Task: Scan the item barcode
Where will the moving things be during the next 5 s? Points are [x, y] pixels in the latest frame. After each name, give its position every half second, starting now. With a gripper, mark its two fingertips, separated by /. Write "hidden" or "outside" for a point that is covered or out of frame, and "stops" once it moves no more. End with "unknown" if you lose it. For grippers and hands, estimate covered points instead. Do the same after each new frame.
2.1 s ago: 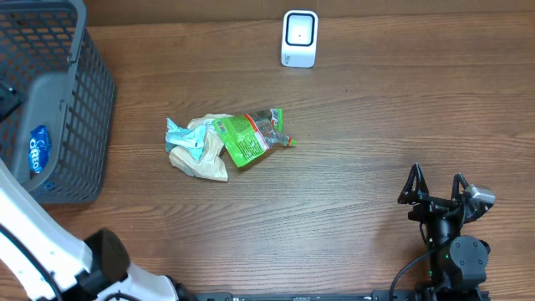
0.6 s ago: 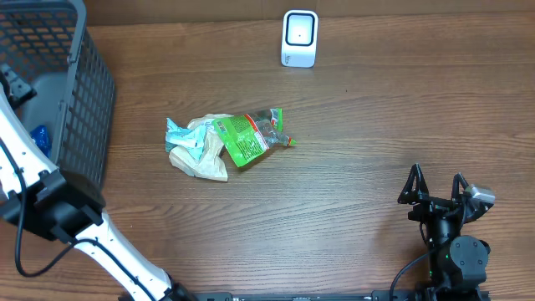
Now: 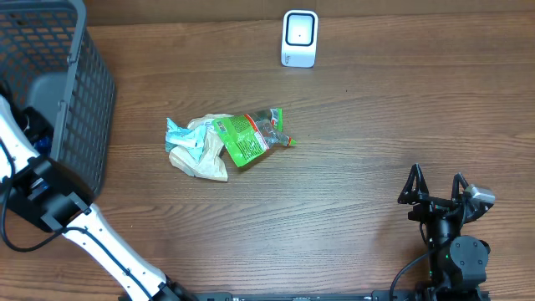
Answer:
blue Oreo pack: [39, 149] hidden hidden [30, 113] [119, 59] [221, 89] [269, 128] [289, 148] [305, 161] stops
robot's left gripper: [26, 157]/[50, 141] [44, 159]/[47, 157] [47, 155]/[48, 155] outside [134, 48]/[135, 48] [245, 85]/[245, 85] [281, 131]/[282, 131] [291, 141]/[291, 140] [287, 134]/[300, 131] [269, 80]/[286, 81] [248, 61]/[268, 62]

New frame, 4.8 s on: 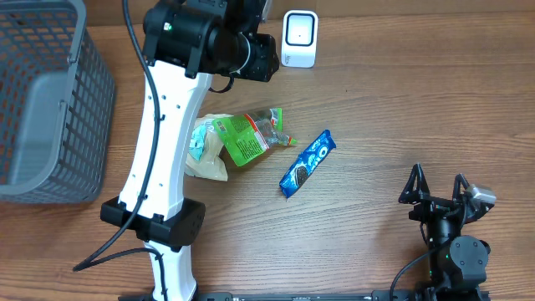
blue Oreo pack: [308, 163] [308, 163] [308, 163] [308, 163] [308, 163] [304, 164] [299, 169] [294, 177] [291, 174] [305, 153] [313, 129]
robot's left gripper: [254, 63]/[273, 64] [212, 44]/[246, 44] [134, 43]/[171, 34] [129, 48]/[168, 37] [129, 48]/[168, 38] [131, 49]/[167, 39] [130, 49]/[167, 39] [131, 49]/[167, 39] [130, 49]/[167, 39] [123, 51]/[174, 36] [123, 51]/[174, 36]
robot's right gripper: [416, 165]/[456, 175] [404, 162]/[446, 166] [362, 112]/[396, 119] [307, 144]/[336, 158] [290, 168]/[320, 180] [290, 171]/[303, 176] [292, 182]/[293, 182] [299, 195]/[299, 194] [299, 190]/[299, 190] [309, 156]/[309, 156] [315, 149]/[315, 149]

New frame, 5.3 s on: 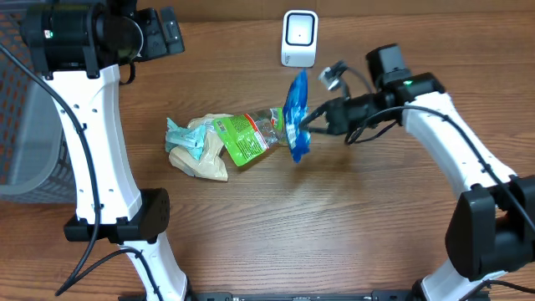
blue Oreo pack: [297, 115] [293, 38] [296, 41] [304, 41] [308, 23] [294, 14] [288, 13] [286, 13] [287, 16] [290, 20] [328, 34]
robot's right gripper: [300, 128]/[300, 128] [299, 45]/[299, 45] [301, 43]/[301, 43] [303, 66]/[303, 66] [310, 2]/[310, 2] [304, 26]/[304, 26] [298, 22]/[298, 22] [294, 25]/[294, 25] [298, 22]/[298, 22] [303, 34]/[303, 34] [315, 43]/[315, 43]

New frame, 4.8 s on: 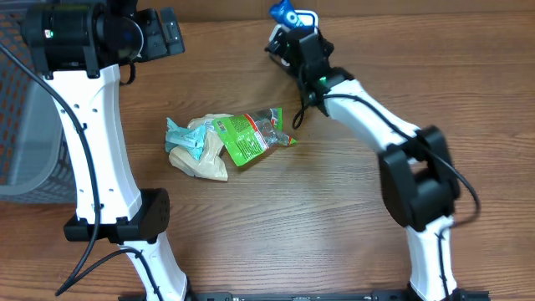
blue Oreo pack: [292, 21] [382, 54] [429, 98] [462, 121] [475, 122] stops
green snack bag: [252, 135] [252, 135] [252, 135] [252, 135] [252, 135] [252, 135] [252, 135] [252, 135] [260, 134] [270, 135] [278, 137]
robot's right gripper: [308, 44]/[308, 44] [380, 69]/[380, 69] [424, 110]/[424, 110] [462, 123]/[473, 127] [417, 97]/[435, 110] [309, 114]/[335, 122] [287, 114]/[315, 130] [265, 132]/[287, 144] [274, 138]/[276, 139] [297, 139]/[311, 144] [300, 110]/[328, 130]

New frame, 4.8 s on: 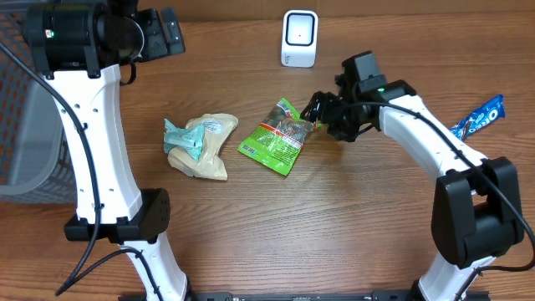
green snack bag: [278, 137] [278, 137] [278, 139] [307, 140] [326, 87] [325, 64] [324, 63] hidden hidden [330, 31] [331, 26]
robot's right gripper: [302, 117]/[327, 130] [286, 114]/[314, 136] [288, 125]/[297, 133] [316, 132]/[316, 132] [328, 77]/[328, 77] [328, 61]/[328, 61] [327, 65]/[327, 65] [331, 48]/[331, 48] [323, 30]/[323, 30] [323, 29]/[323, 29] [322, 26]/[322, 26]

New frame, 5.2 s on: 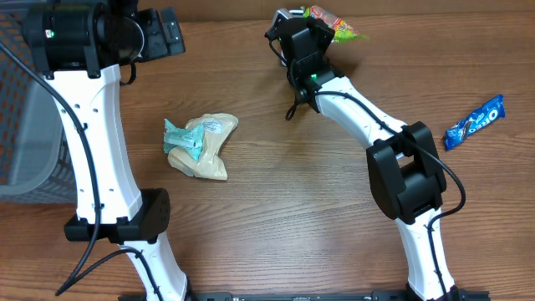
green snack bag: [331, 25] [326, 20] [331, 21] [330, 24] [321, 27] [310, 26] [317, 23] [324, 21] hidden hidden hidden
robot's right gripper: [320, 25]/[320, 25] [315, 20]/[315, 20] [323, 20]/[323, 20] [321, 25]/[321, 25] [312, 27]/[312, 27] [293, 30]/[293, 30] [313, 20]/[313, 20] [314, 20]/[314, 20] [316, 34]/[316, 34] outside [514, 47]/[514, 47]

